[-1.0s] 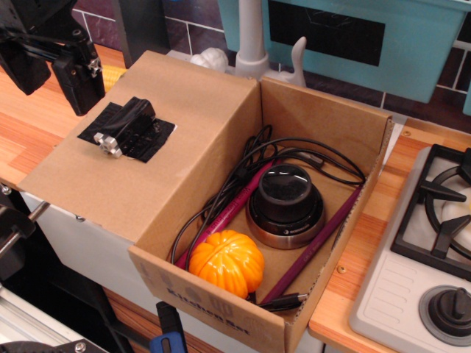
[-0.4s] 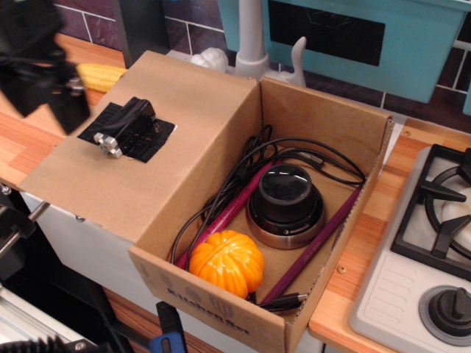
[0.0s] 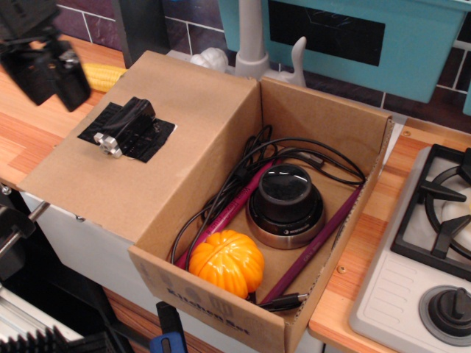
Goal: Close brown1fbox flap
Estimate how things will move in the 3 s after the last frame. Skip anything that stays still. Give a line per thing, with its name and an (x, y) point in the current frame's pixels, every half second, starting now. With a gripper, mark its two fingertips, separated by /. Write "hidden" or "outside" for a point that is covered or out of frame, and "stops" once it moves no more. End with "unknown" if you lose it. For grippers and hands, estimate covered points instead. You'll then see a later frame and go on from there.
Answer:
brown cardboard box flap: (140, 141) (140, 141) (140, 141) (139, 134) (137, 105) (207, 120) (269, 182)
black robot gripper: (78, 107)/(43, 101) (68, 119)/(41, 122) (74, 135)/(50, 143) (99, 131)/(68, 140) (135, 96)/(87, 96) (241, 129)/(168, 134) (341, 177)/(260, 193)

